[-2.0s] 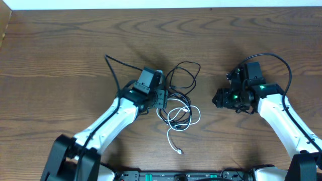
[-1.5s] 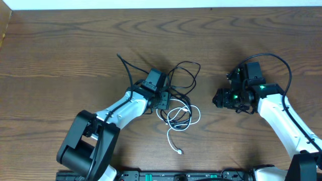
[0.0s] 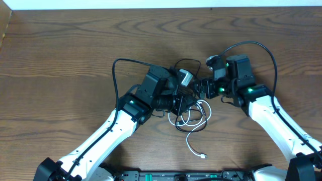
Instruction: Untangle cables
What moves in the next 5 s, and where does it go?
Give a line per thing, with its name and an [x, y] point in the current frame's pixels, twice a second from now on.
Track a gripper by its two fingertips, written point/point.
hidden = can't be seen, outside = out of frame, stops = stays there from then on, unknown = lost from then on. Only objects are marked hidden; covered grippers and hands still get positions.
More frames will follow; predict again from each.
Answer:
white cable: [191, 123] [190, 119] [187, 112] [187, 112] [187, 112] [190, 111] [193, 109] stops
thin black cable: [187, 98] [189, 91] [188, 81] [185, 79] [184, 81] [194, 72] [214, 67] [247, 80] [259, 84] [264, 84] [264, 84]
looped black cable: [190, 100] [190, 100] [190, 99] [190, 99] [190, 99] [192, 96] [195, 93] stops
robot's left gripper: [197, 101]/[197, 101] [192, 81]/[192, 82] [185, 70]/[186, 71] [185, 62]/[185, 62] [183, 61]/[183, 61] [172, 84]/[178, 83] [170, 88]/[177, 88] stops
robot's right gripper: [190, 85]/[205, 80] [199, 97]/[212, 94] [183, 96]/[195, 90] [176, 97]/[181, 84] [180, 100]/[180, 100] [185, 87]/[185, 87] [237, 38]/[237, 38] [278, 44]/[278, 44] [320, 90]/outside [249, 72]/[258, 77] [210, 81]/[219, 86]

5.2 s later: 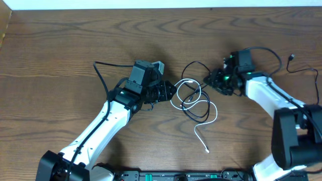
white cable: [194, 107] [194, 107] [198, 107] [201, 106] [201, 106] [201, 106] [201, 106] [201, 106] [201, 106] [199, 105] [200, 100]
thin black cable: [264, 84] [264, 84] [264, 79] [262, 72] [277, 80] [299, 92] [305, 94] stops
looped black cable: [196, 93] [196, 92] [199, 90] [201, 87] stops
robot's right gripper: [203, 80]/[211, 85] [203, 78]/[204, 79] [204, 77]/[204, 77] [245, 51]/[245, 51] [316, 87]/[316, 87] [317, 79]/outside [234, 87]/[247, 93] [209, 99]/[217, 100] [206, 97]/[208, 98] [203, 95]/[203, 95] [191, 77]/[191, 77]

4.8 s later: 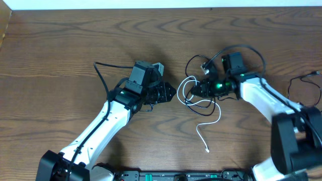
white cable: [199, 105] [202, 90] [207, 88] [207, 88] [206, 87] [201, 79] [195, 71] [195, 75] [196, 88] [197, 88] [205, 92]
robot's left gripper: [169, 92]/[176, 91] [169, 92]/[176, 91] [176, 85]/[188, 86] [194, 84]/[202, 91] [190, 69]/[203, 76] [193, 63]/[194, 63] [174, 40]/[175, 40] [190, 57]/[190, 58] [199, 60]/[200, 61] [203, 61]/[203, 61] [207, 65]/[208, 65]
robot's right gripper: [191, 90]/[191, 90] [202, 64]/[202, 64] [210, 61]/[210, 61] [210, 60]/[210, 60] [210, 60]/[210, 60] [211, 61]/[211, 61] [235, 68]/[236, 68] [216, 71]/[224, 70] [198, 88]/[206, 80] [194, 88]/[199, 76] [196, 81]/[196, 81]

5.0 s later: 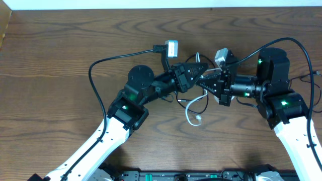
white cable: [205, 92] [231, 87] [257, 82] [289, 89] [309, 99] [303, 93] [305, 90] stops
looped black cable: [197, 84] [197, 84] [198, 84] [198, 84] [198, 84] [198, 84] [198, 84] [195, 85] [191, 85] [222, 63] [255, 74]
robot's left gripper: [207, 65]/[208, 65] [191, 84]/[200, 86] [171, 90]/[182, 91] [170, 89]/[181, 90] [170, 89]/[181, 90] [170, 89]/[181, 90] [155, 96]/[167, 96] [152, 97]/[164, 97] stops
robot's right gripper: [196, 81]/[196, 81] [226, 67]/[226, 67] [309, 50]/[309, 50] outside outside [307, 66]/[316, 82] [223, 73]/[237, 76] [195, 88]/[204, 85] [195, 90]/[195, 90] [224, 53]/[224, 53] [297, 55]/[297, 55]

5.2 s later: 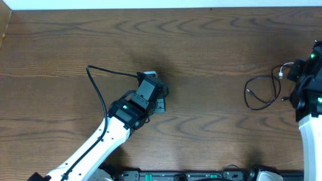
looped black cable: [266, 89] [265, 90] [264, 90] [267, 90] [304, 75] [305, 85] [306, 94] [307, 100] stops
robot's left gripper: [151, 97]/[163, 97] [151, 97]/[163, 97] [151, 98]/[163, 98] [151, 98]/[163, 98] [151, 98]/[163, 98] [151, 98]/[163, 98] [151, 98]/[163, 98] [154, 91]/[168, 91] [123, 96]/[139, 95] [113, 121]/[129, 116] [105, 116]/[131, 117]
robot's right gripper: [313, 64]/[314, 64] [276, 76]/[288, 80] [270, 92]/[280, 95] [275, 97]/[275, 97] [309, 55]/[309, 55] outside [318, 57]/outside [244, 54]/[259, 59] [219, 85]/[243, 85] [226, 99]/[251, 99] [234, 100]/[262, 99]

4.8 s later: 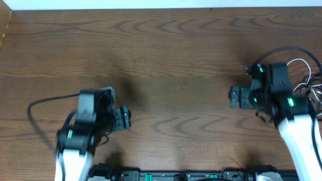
robot's left gripper: [110, 114]/[130, 113] [103, 118]/[130, 120] [104, 118]/[130, 121] [104, 118]/[130, 121] [104, 118]/[130, 121] [104, 118]/[130, 121] [104, 118]/[130, 121] [104, 118]/[130, 121] [104, 118]/[130, 121] [106, 114]/[132, 118] [109, 99]/[134, 105]
robot's right gripper: [230, 95]/[257, 94] [237, 104]/[266, 102] [237, 106]/[265, 105] [242, 105]/[272, 105] [247, 101]/[278, 100] [248, 95]/[280, 94] [241, 101]/[269, 101] stops

